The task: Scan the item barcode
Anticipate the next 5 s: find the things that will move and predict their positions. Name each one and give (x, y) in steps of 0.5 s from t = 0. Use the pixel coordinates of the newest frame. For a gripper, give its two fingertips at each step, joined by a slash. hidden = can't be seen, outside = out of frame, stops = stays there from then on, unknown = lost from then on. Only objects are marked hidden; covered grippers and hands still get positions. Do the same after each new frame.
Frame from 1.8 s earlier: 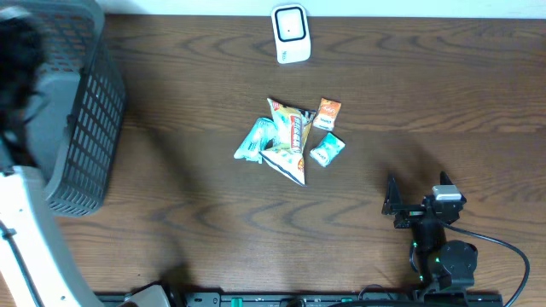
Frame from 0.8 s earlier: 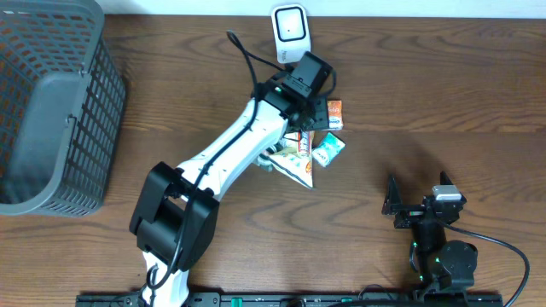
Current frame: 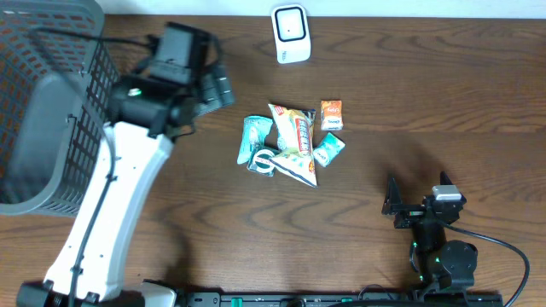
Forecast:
yellow snack bag: (295, 144) (295, 144) (295, 144) (295, 144) (295, 144) (296, 145) (314, 148) (327, 150) (324, 153) (312, 159) (310, 159)
small teal tissue pack: (328, 149) (328, 149) (328, 149) (328, 149) (328, 149) (329, 150) (343, 148) (354, 146) stops
robot's left gripper: (165, 103)/(213, 89) (148, 126)/(196, 111) stops
robot's right gripper: (391, 175)/(437, 173) (381, 175)/(425, 166) (383, 207)/(411, 169) (378, 126)/(419, 104) (329, 88)/(351, 80) (300, 125)/(300, 125) (307, 155)/(307, 155) (338, 138)/(342, 137) (333, 158)/(334, 158) (322, 156)/(322, 156) (315, 164)/(315, 164)

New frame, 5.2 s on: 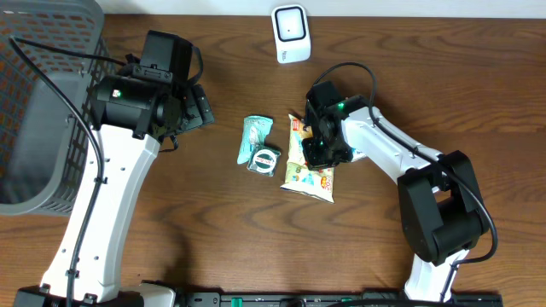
robot's right gripper: (315, 166)/(315, 166) (328, 162)/(328, 162) (309, 193)/(309, 193) (315, 136)/(315, 136) (305, 140)/(305, 140) (315, 141)/(317, 140) (302, 184)/(303, 184) (307, 160)/(311, 158) (311, 196)/(312, 195) (302, 169)/(308, 167) (311, 157)/(317, 156)

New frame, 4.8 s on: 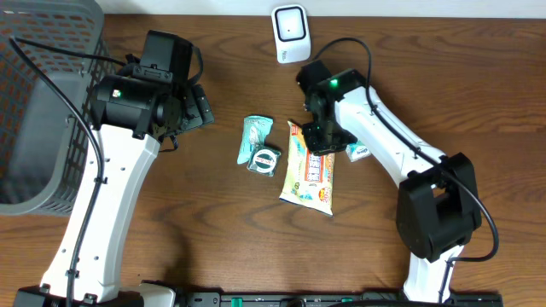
small teal tissue pack: (357, 146) (357, 146) (357, 146) (357, 146) (357, 146) (357, 146) (357, 146) (361, 148) (365, 151) (369, 155) (373, 159)
robot's right gripper: (320, 153)/(325, 152) (301, 149)/(308, 148) (314, 156)/(320, 155) (291, 187)/(298, 185) (315, 148)/(333, 144) (347, 141)/(368, 138) (345, 151)/(359, 148) (357, 158)/(365, 156) (348, 152)/(355, 152) (361, 167)/(373, 171) (378, 154)/(394, 160)

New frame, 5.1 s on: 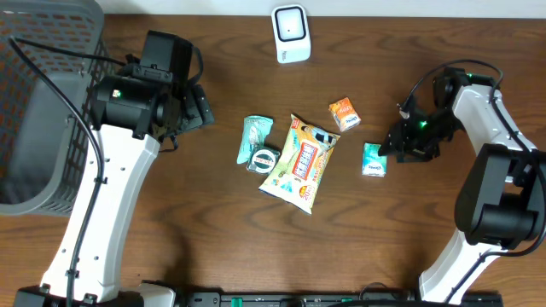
small teal tissue pack: (374, 159) (372, 160) (370, 161) (350, 148) (350, 150) (368, 156) (371, 158) (372, 160) (374, 162) stops
robot's right gripper: (380, 153)/(396, 159) (374, 159)/(387, 163) (372, 162)/(372, 162) (349, 145)/(349, 145) (351, 148)/(351, 148) (371, 155)/(377, 156) (370, 152)/(386, 155) (364, 152)/(380, 155) (360, 153)/(374, 156) (371, 157)/(392, 159) (362, 159)/(382, 160)

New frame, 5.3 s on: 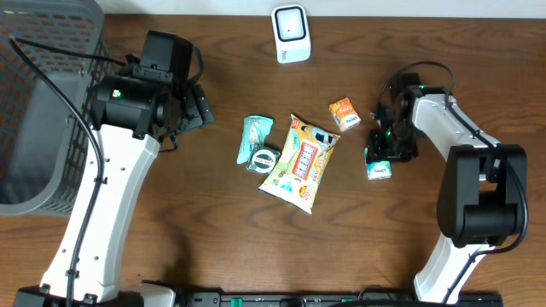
small teal tissue pack: (378, 163) (360, 154) (332, 138) (324, 129) (353, 151) (360, 154) (359, 155) (356, 156) (354, 150) (349, 135) (337, 121)
robot's right gripper: (368, 161)/(383, 162) (367, 162)/(371, 162) (331, 136)/(332, 137) (323, 127)/(324, 128) (353, 151)/(368, 153) (360, 151)/(374, 153) (355, 148)/(366, 150) (352, 154)/(362, 156) (350, 159)/(351, 159) (351, 129)/(351, 129) (334, 123)/(334, 123)

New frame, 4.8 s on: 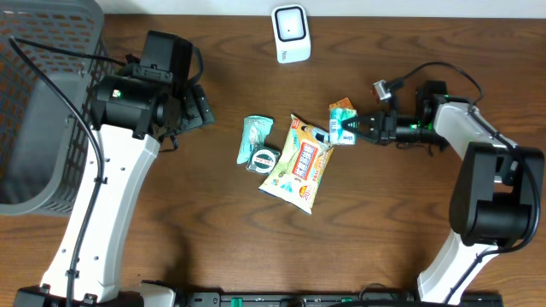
small teal tissue pack: (342, 126) (329, 113) (316, 99) hidden hidden hidden (462, 63) (469, 81) stops
robot's right gripper: (341, 125)/(341, 125) (325, 119)/(325, 119) (312, 111)/(312, 111) (309, 14)/(309, 14) (294, 18)/(294, 18) (355, 20)/(355, 20) (461, 62)/(478, 61) (439, 70)/(470, 77) (377, 81)/(398, 86) (348, 104)/(366, 104) (340, 112)/(353, 112)

